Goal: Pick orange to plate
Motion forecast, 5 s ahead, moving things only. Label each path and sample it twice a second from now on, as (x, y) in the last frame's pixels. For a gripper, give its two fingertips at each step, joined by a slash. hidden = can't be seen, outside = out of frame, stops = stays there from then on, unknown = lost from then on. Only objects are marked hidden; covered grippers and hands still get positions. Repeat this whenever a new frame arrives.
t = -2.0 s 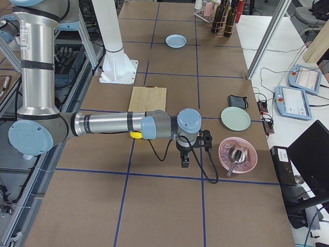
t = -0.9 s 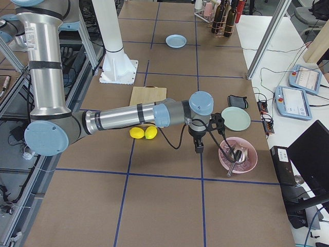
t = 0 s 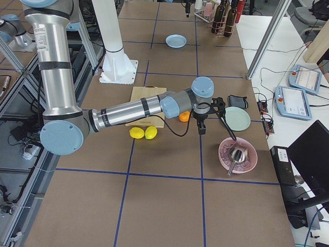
light blue plate: (176, 41) (176, 41) (176, 41) (176, 41) (176, 41) (176, 41) (176, 41) (182, 41) (187, 43) (184, 56) (181, 69)
robot's left gripper: (188, 15)/(187, 19) (182, 25)/(182, 29) (179, 31)/(179, 35) (177, 33)/(178, 37) (177, 34)/(177, 38) (177, 36)/(177, 37) (176, 34)/(176, 35) (179, 31)/(179, 32) (187, 40)/(187, 40) (183, 58)/(183, 58) (179, 64)/(179, 64)
robot's right gripper: (198, 115)/(200, 131) (197, 111)/(198, 126) (196, 108)/(197, 123) (196, 107)/(197, 122) (196, 107)/(197, 121) (196, 106)/(197, 121) (196, 105)/(197, 119) (196, 105)/(197, 119) (194, 103)/(195, 117) (192, 98)/(193, 111) (192, 98)/(193, 111)

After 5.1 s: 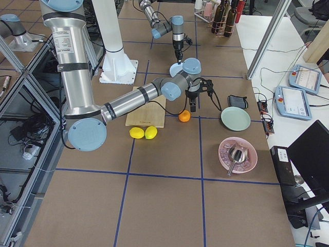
orange fruit: (184, 116) (184, 116) (184, 116) (184, 116) (184, 116) (184, 116) (184, 116) (184, 112) (185, 101) (185, 88) (186, 75)
robot's left gripper: (179, 64)/(179, 64) (180, 61)/(182, 63) (183, 51)/(187, 54) (184, 48)/(187, 51) (184, 48)/(187, 51) (184, 48)/(187, 51) (184, 47)/(187, 50) (186, 43)/(188, 46) (191, 31)/(191, 35) (192, 22)/(189, 27) (193, 15)/(191, 20)
robot's right gripper: (192, 98)/(193, 111) (192, 99)/(193, 112) (187, 102)/(188, 113) (185, 106)/(186, 117) (186, 108)/(187, 118) (185, 111)/(187, 121) (185, 111)/(186, 121) (185, 104)/(186, 112) (188, 86)/(188, 95) (188, 75)/(188, 83) (187, 69)/(187, 77)

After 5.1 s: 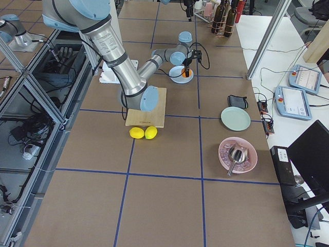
robot's left gripper: (193, 14)/(191, 19) (193, 11)/(191, 17) (194, 10)/(193, 16) (195, 6)/(193, 12) outside/(192, 4) outside outside stops
robot's right gripper: (186, 69)/(186, 76) (183, 69)/(183, 76) (184, 65)/(184, 73) (189, 64)/(189, 72) (193, 77)/(196, 87) (193, 101)/(198, 114) (188, 127)/(193, 143) (187, 141)/(192, 158) (183, 150)/(185, 168) (182, 160)/(183, 178) (183, 160)/(184, 179)

